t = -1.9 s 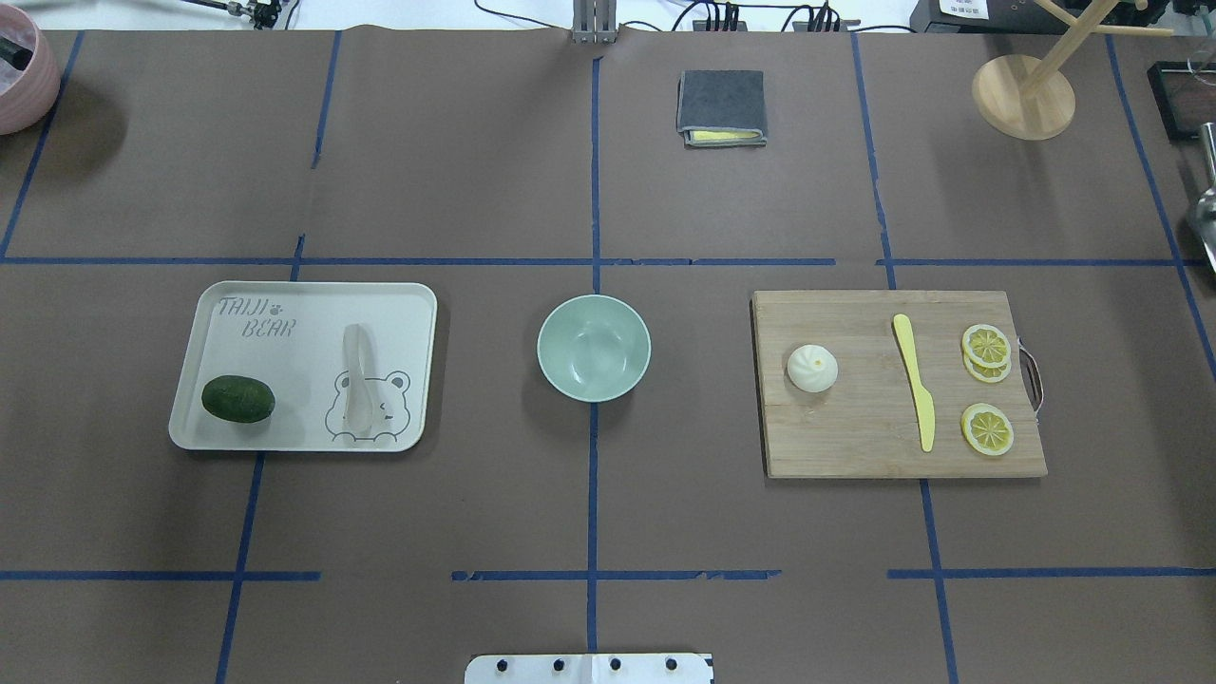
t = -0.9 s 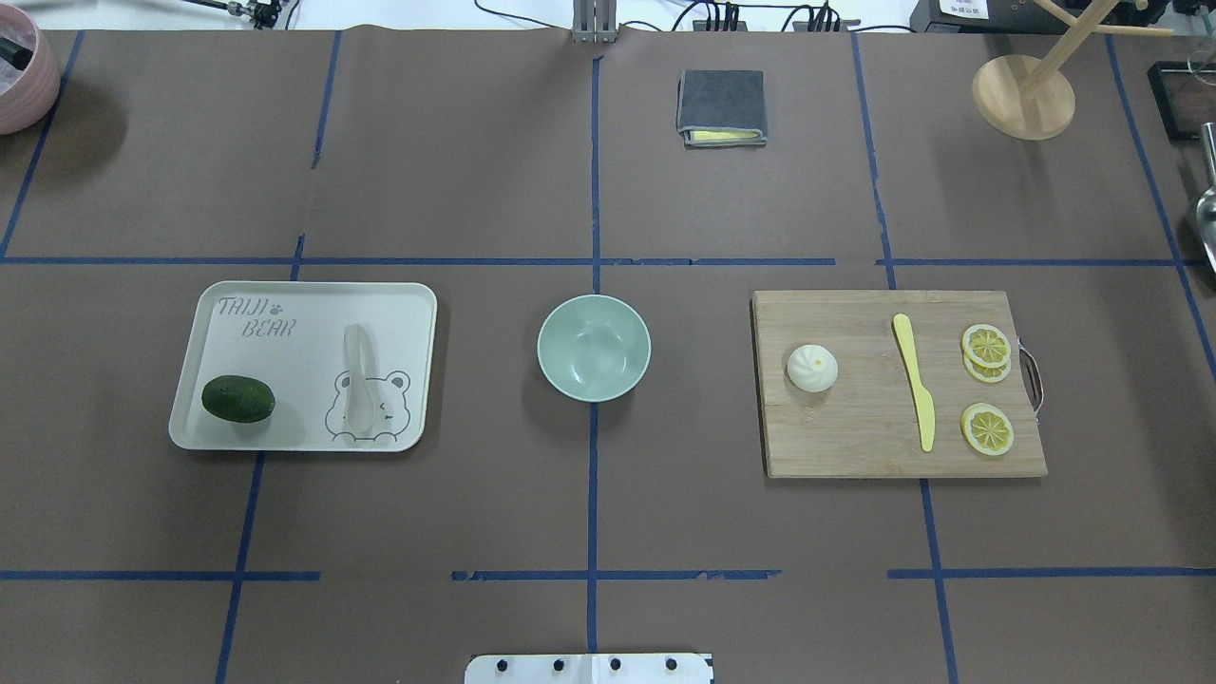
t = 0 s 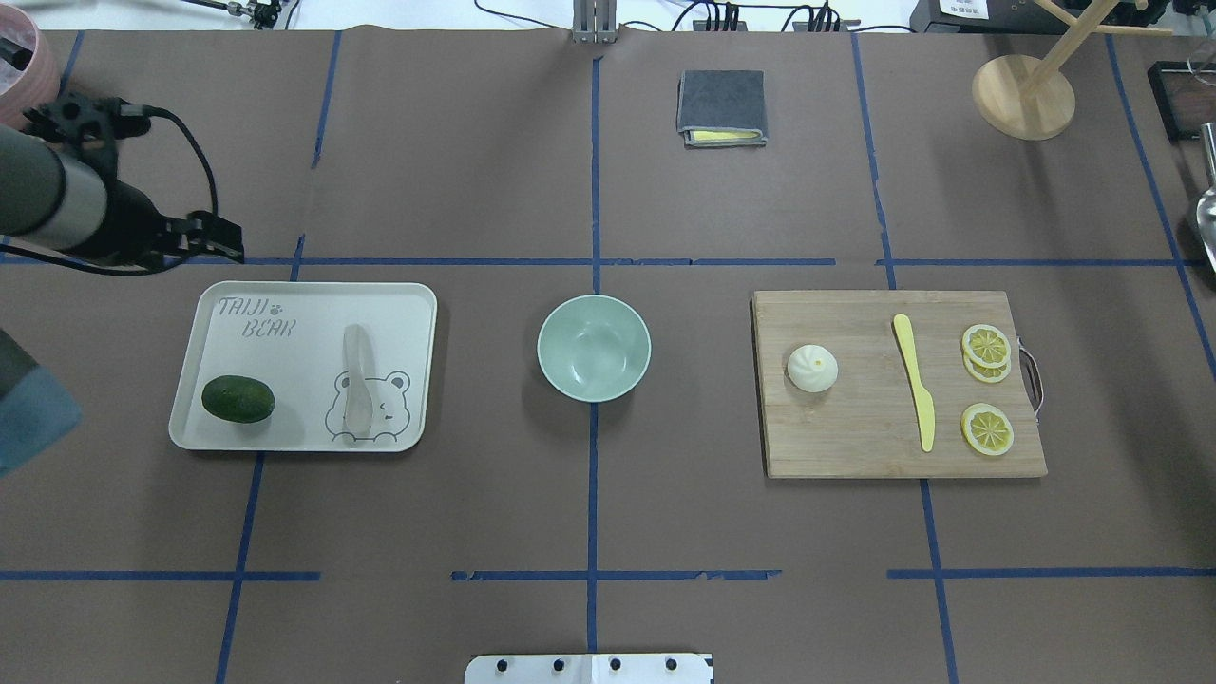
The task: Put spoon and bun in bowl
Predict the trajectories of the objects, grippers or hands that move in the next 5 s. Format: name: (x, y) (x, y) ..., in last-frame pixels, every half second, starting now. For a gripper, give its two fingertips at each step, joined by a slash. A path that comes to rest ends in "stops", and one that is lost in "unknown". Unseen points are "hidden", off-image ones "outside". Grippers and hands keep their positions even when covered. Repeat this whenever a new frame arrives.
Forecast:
white ceramic spoon: (357, 382) (357, 382) (357, 382) (357, 382) (357, 382) (354, 379) (386, 367) (459, 347) (532, 328) (577, 328) (586, 330)
robot's left gripper: (160, 259)/(237, 254) (289, 320)/(359, 309) (320, 349)/(387, 339) (321, 354)/(381, 345) (338, 353)/(371, 348) (349, 352)/(362, 350) (348, 325)/(362, 322) (433, 277)/(446, 272) (525, 276)/(537, 270) (562, 300)/(574, 294) (557, 304)/(594, 286)
robot's right gripper: outside outside outside outside (1197, 182)/outside (1146, 196)/outside (1016, 226)/(1090, 237) (881, 255)/(955, 266) (834, 292)/(907, 299) (816, 319)/(888, 323) (799, 335)/(870, 336)

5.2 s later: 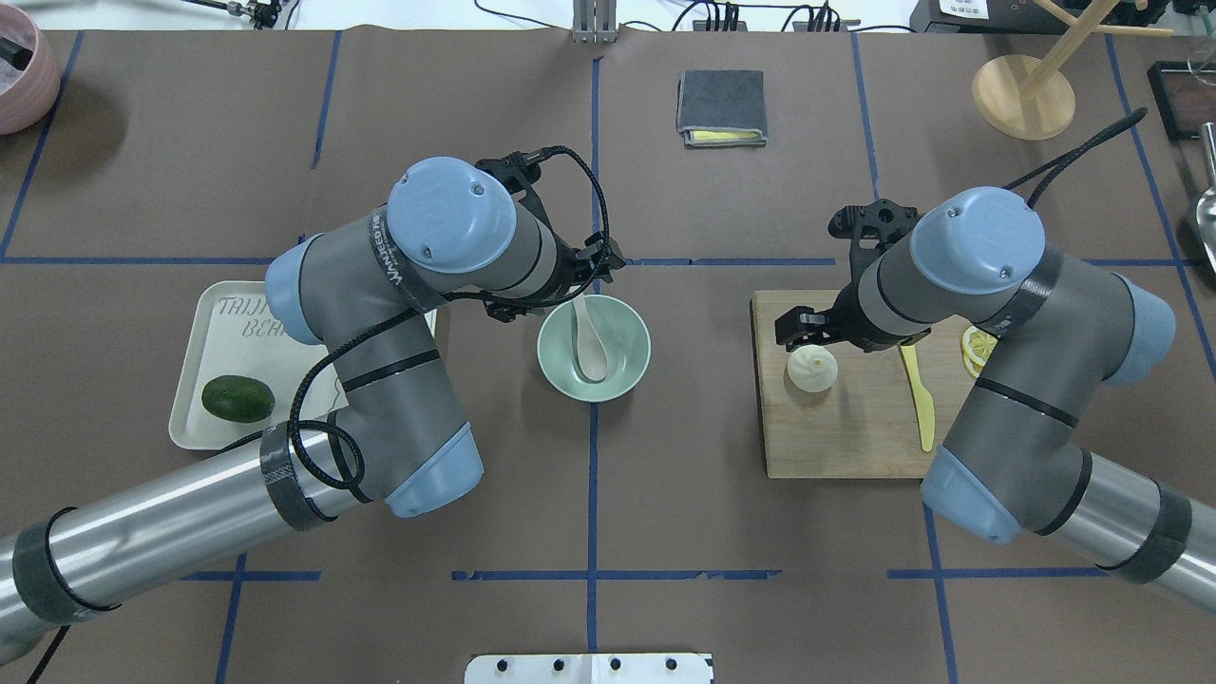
white round bun: (811, 369) (811, 368) (811, 360) (805, 350) (740, 316) (680, 326) (620, 340) (614, 350) stops
robot's left gripper: (542, 302)/(603, 273) (522, 275)/(589, 241) (480, 248)/(550, 215) (338, 172)/(416, 148) (156, 121)/(242, 123) outside/(79, 125) outside outside outside outside outside
robot's right gripper: (791, 344)/(862, 344) (790, 355)/(854, 354) (809, 359)/(822, 359) (807, 340)/(816, 340) (742, 301)/(749, 301) (652, 307)/(659, 308) (599, 327)/(606, 327) (562, 324)/(612, 325) (548, 319)/(625, 320) (574, 276)/(654, 280) (775, 199)/(856, 200)

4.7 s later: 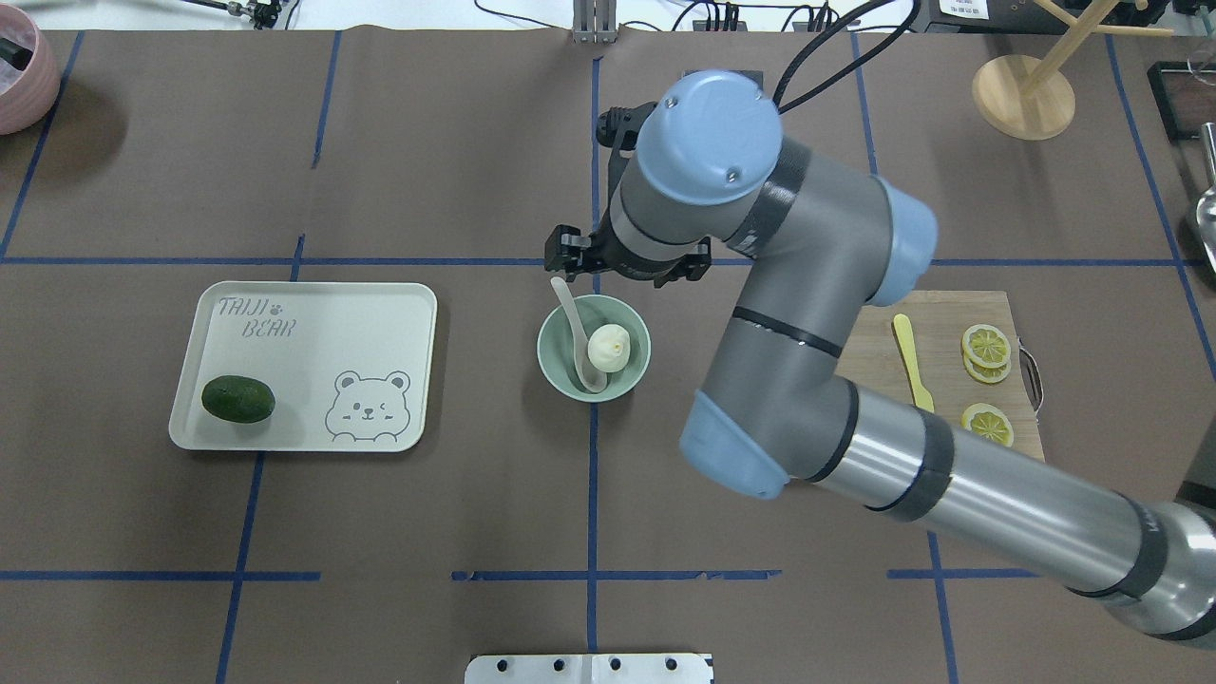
robot's right gripper: (617, 252)/(698, 258) (851, 181)/(931, 179) (1112, 188)/(1189, 174) outside outside outside outside stops

